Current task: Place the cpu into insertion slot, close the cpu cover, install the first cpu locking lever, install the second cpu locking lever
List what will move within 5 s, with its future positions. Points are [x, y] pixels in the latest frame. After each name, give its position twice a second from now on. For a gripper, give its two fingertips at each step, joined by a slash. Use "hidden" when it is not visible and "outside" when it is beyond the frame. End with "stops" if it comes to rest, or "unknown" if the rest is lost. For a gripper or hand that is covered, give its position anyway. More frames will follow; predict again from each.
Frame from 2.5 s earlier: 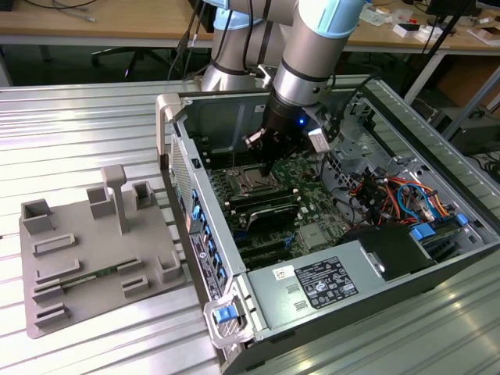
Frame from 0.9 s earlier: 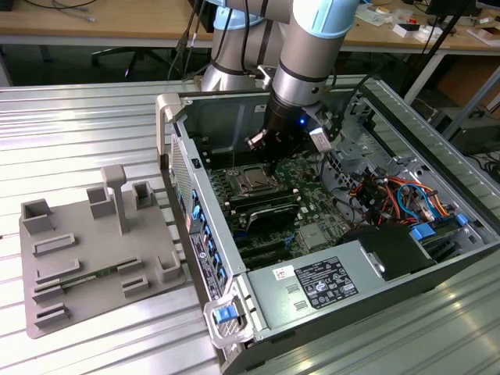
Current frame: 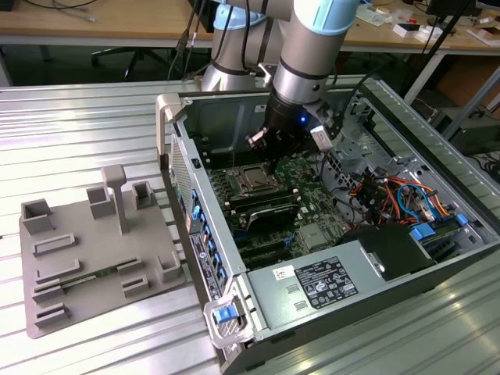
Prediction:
gripper: [271, 167]/[270, 167] [271, 167]/[271, 167] [271, 166]/[271, 166] [271, 165]/[271, 165] [271, 165]/[271, 165] [272, 165]/[271, 165] [272, 164]/[271, 164] [272, 164]/[272, 164] [272, 162]/[272, 162] [273, 159]/[273, 159] [274, 157]/[274, 157]

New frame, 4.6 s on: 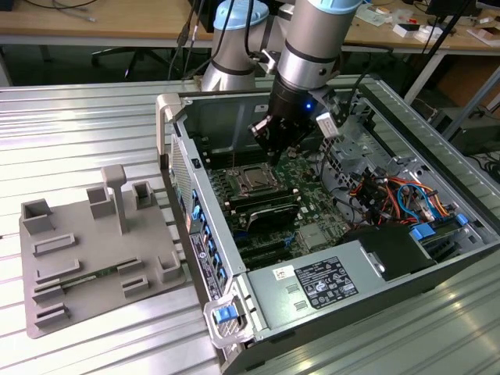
gripper: [274, 159]/[273, 159] [274, 157]/[274, 157] [275, 155]/[274, 155] [275, 155]/[275, 155] [274, 155]/[274, 155] [272, 155]/[272, 155] [270, 155]/[270, 155] [268, 156]/[268, 156] [266, 156]/[266, 156] [263, 157]/[263, 157] [261, 157]/[260, 157]

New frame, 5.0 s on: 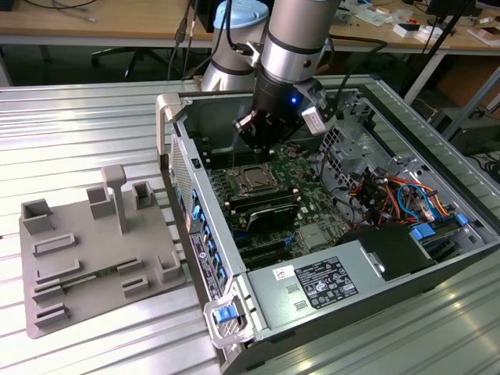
gripper: [261, 157]/[260, 157] [255, 158]/[255, 158] [253, 158]/[252, 159] [250, 159]/[250, 159] [248, 159]/[248, 159] [244, 160]/[244, 160] [241, 161]/[240, 161] [239, 160]/[239, 160] [238, 158]/[237, 158] [235, 157]/[235, 157] [233, 154]/[233, 154]

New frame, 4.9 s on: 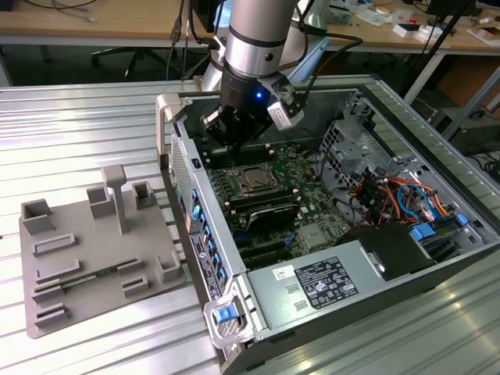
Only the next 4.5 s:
gripper: [234, 155]/[233, 155] [233, 154]/[232, 154] [232, 152]/[231, 153] [230, 150]/[230, 150] [228, 148]/[228, 148] stops

